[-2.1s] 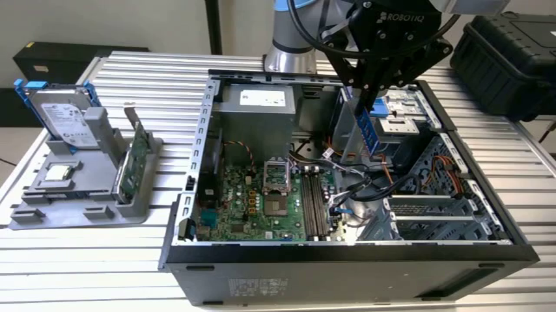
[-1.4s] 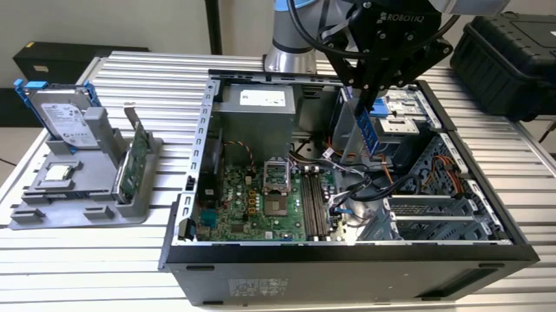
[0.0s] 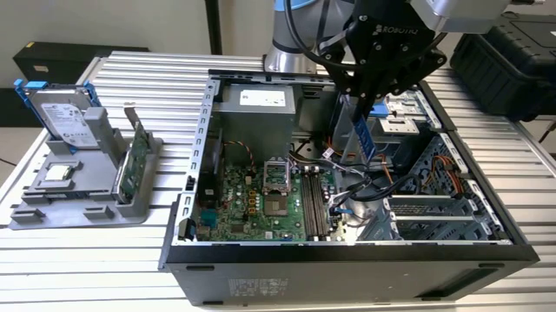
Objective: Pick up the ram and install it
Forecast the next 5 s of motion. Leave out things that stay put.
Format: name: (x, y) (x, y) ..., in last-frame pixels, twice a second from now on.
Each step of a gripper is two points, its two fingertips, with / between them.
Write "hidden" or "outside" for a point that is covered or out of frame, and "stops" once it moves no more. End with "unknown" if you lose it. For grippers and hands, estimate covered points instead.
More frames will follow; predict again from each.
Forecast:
blue RAM stick: (359, 121) (358, 123) (358, 125) (357, 126) (357, 126) (357, 126) (356, 127) (356, 128) stops

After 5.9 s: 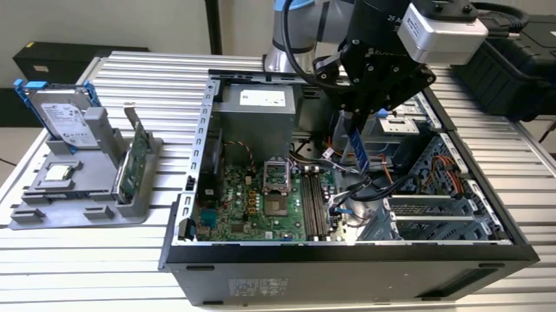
blue RAM stick: (354, 135) (354, 137) (354, 138) (354, 139) (353, 141) (353, 142) (352, 144) (352, 146) (352, 147) stops
gripper: (350, 130)/(350, 130) (350, 131)/(350, 131) (350, 133)/(350, 133) (350, 135)/(350, 135) (350, 136)/(350, 136) (350, 138)/(350, 138) (349, 140)/(349, 140) (349, 142)/(349, 142) (349, 143)/(349, 143) stops

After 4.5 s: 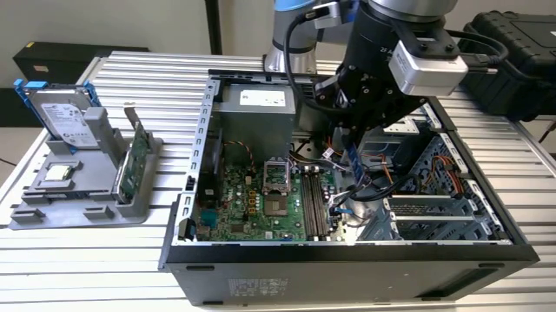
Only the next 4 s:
blue RAM stick: (351, 149) (351, 151) (350, 153) (350, 154) (350, 156) (349, 158) stops
gripper: (348, 144)/(348, 144) (348, 146)/(348, 146) (347, 148)/(347, 148) (346, 149)/(346, 149) (346, 150)/(346, 150) (345, 152)/(345, 152) stops

